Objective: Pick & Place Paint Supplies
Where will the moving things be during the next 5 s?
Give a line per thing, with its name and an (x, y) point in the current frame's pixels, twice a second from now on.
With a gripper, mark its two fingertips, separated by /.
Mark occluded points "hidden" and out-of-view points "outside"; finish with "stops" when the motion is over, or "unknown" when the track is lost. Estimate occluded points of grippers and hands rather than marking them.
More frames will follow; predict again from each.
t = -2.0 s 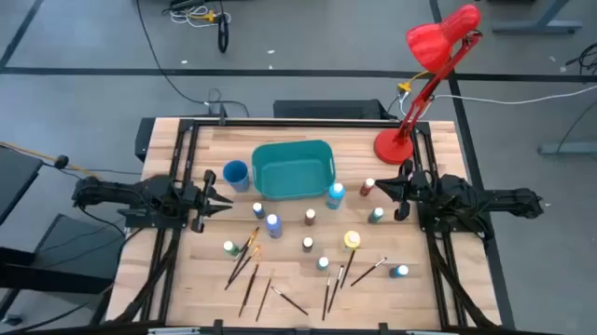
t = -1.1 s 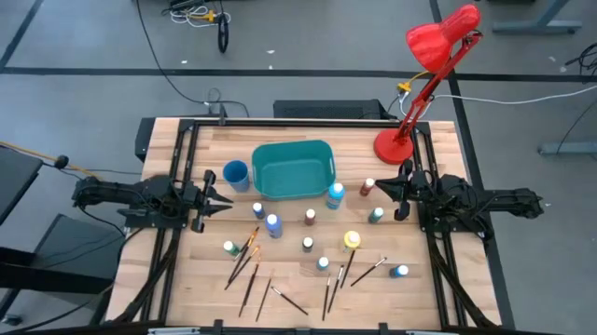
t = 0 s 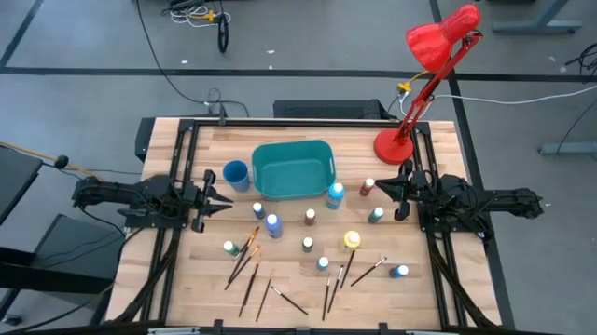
robot's left gripper: (233, 202)/(232, 207) (233, 202)/(232, 207) (233, 202)/(232, 207) (233, 202)/(232, 207) (233, 202)/(232, 207) (231, 199)/(230, 204) (232, 192)/(232, 197) (230, 183)/(231, 188) (223, 181)/(223, 187) (224, 174)/(225, 188) (238, 167)/(240, 181)
robot's right gripper: (375, 183)/(375, 181) (375, 183)/(375, 181) (375, 183)/(375, 181) (375, 183)/(375, 181) (377, 181)/(378, 179) (382, 174)/(382, 172) (378, 176)/(379, 173) (377, 178)/(379, 168) (367, 184)/(367, 175) (354, 187)/(354, 176) (335, 192)/(337, 181)

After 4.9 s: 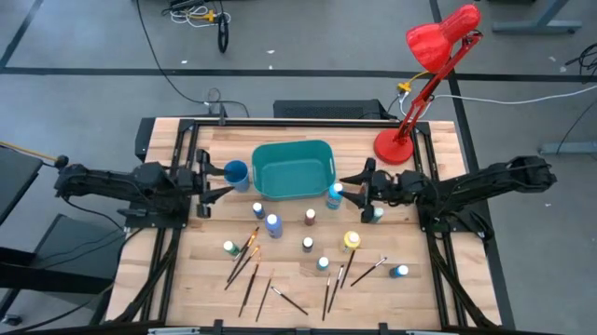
light blue paint bottle: (335, 195) (335, 195) (335, 195) (334, 195) (329, 193) (319, 179) (317, 168) (316, 158) stops
robot's left gripper: (235, 172)/(236, 186) (248, 169)/(250, 183) stops
robot's right gripper: (337, 192)/(338, 181) (335, 191)/(337, 180) (335, 194)/(337, 184) (335, 192)/(336, 186) (336, 192)/(336, 185) (330, 177)/(331, 169) (314, 157)/(317, 152) (314, 154)/(318, 150) stops

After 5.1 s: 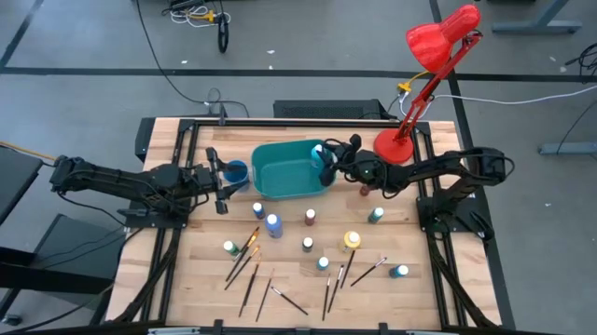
large blue paint bottle: (273, 226) (273, 226) (273, 226) (277, 225) (280, 225) (281, 224) (281, 224) (284, 222) (293, 216) (298, 182) (294, 163)
robot's left gripper: (247, 168)/(250, 181) (251, 183)/(250, 196) (265, 206)/(261, 219) (279, 217)/(274, 229) (281, 210)/(278, 223) (282, 210)/(279, 223) (285, 211)/(281, 224) (288, 212)/(284, 223) (292, 212)/(289, 221) (300, 166)/(302, 176) (294, 148)/(297, 155)
robot's right gripper: (316, 151)/(321, 145) (312, 170)/(314, 161) (315, 188)/(314, 177) stops

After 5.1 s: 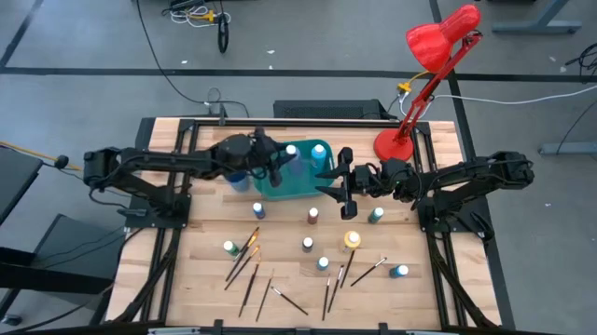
robot's left gripper: (293, 147)/(296, 154) (295, 146)/(298, 153) (299, 144)/(303, 150) (306, 145)/(309, 152) (306, 147)/(309, 156) (304, 146)/(308, 158) (303, 142)/(307, 155) (296, 141)/(300, 155) (298, 148)/(301, 162) stops
robot's right gripper: (315, 187)/(315, 177) (315, 181)/(316, 170) (315, 181)/(315, 170) (315, 181)/(315, 170) (315, 181)/(315, 171) (320, 189)/(320, 178) (341, 234)/(335, 224) (350, 250)/(343, 241) (347, 245)/(342, 236) stops

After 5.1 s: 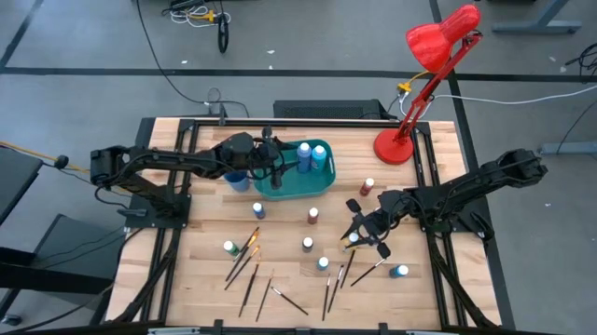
yellow paint bottle: (350, 242) (342, 219) (329, 183) (323, 173) (320, 168) stops
robot's left gripper: (298, 149)/(301, 163) (293, 162)/(294, 179) (277, 180)/(275, 197) (278, 179)/(277, 196) (277, 181)/(276, 197) (277, 182)/(276, 198) (277, 182)/(276, 198) (277, 182)/(276, 198) (267, 201)/(265, 216) (251, 203)/(253, 217) (255, 202)/(256, 215)
robot's right gripper: (345, 248)/(341, 241) (342, 240)/(338, 232) (335, 177)/(337, 170) (319, 162)/(322, 156) (313, 157)/(316, 152) (314, 156)/(317, 151) (312, 160)/(317, 153) (311, 158)/(316, 150) (312, 165)/(315, 155) (312, 171)/(314, 161) (312, 171)/(314, 161)

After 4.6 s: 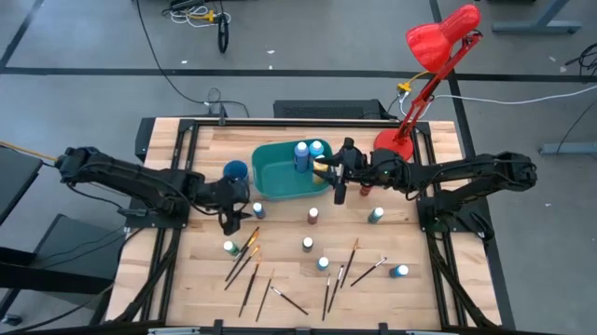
small dark blue paint bottle: (258, 211) (258, 211) (258, 211) (259, 210) (268, 192) (276, 175) (281, 167) (284, 165) (286, 162) stops
robot's left gripper: (250, 203)/(251, 216) (256, 201)/(257, 214) (258, 199)/(260, 213) (261, 202)/(263, 213) (276, 212)/(276, 220) (280, 165)/(283, 173) (284, 159)/(289, 166) (285, 154)/(291, 160) (288, 151)/(293, 159) (288, 149)/(293, 158) (277, 172)/(279, 183)

